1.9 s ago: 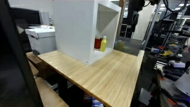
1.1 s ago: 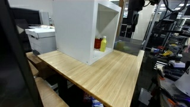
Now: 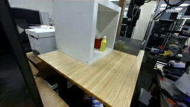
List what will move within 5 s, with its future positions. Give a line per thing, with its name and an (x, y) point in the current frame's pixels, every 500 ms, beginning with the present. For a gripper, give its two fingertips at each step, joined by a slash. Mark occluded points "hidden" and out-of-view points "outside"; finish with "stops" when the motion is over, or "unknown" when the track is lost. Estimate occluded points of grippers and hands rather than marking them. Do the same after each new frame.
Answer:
gripper: (133, 27)/(129, 26) (136, 23)/(130, 22) (137, 21)/(130, 20) (139, 19)/(131, 17) (139, 20)/(131, 19) (139, 23)/(130, 21) (138, 24)/(129, 23) (135, 28)/(127, 26) stops

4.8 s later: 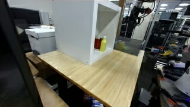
gripper: (134, 28)/(126, 27) (134, 28)/(126, 27) (134, 28)/(126, 27) (133, 28)/(126, 28) (133, 28)/(126, 28) (133, 28)/(126, 28) (133, 28)/(127, 29) (132, 28)/(128, 29) (132, 28)/(129, 30) (131, 29)/(130, 31) (129, 32)/(129, 34)

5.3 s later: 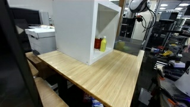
gripper: (127, 33)/(127, 36) (126, 34)/(126, 36) (125, 34)/(126, 38) (126, 38)/(128, 40) (123, 40)/(126, 43) (121, 40)/(124, 43) (120, 41)/(123, 44) (119, 41)/(122, 44) (120, 43)/(121, 44) stops

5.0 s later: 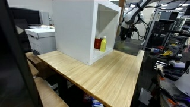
yellow sponge: (121, 45) (122, 40) (122, 35) (124, 30) (127, 25) (131, 19) (129, 13) (125, 6) (122, 1) hidden hidden
gripper: (121, 42)/(121, 43) (122, 38)/(123, 39) (123, 33)/(124, 34) (125, 28)/(125, 29) (129, 24)/(130, 25) (132, 17)/(133, 18) (130, 10)/(130, 10) (126, 4)/(127, 5) outside outside outside

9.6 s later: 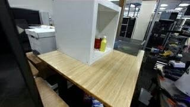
gripper: outside outside outside outside outside outside outside outside outside (123, 2)/(124, 5) (124, 10)/(125, 12)

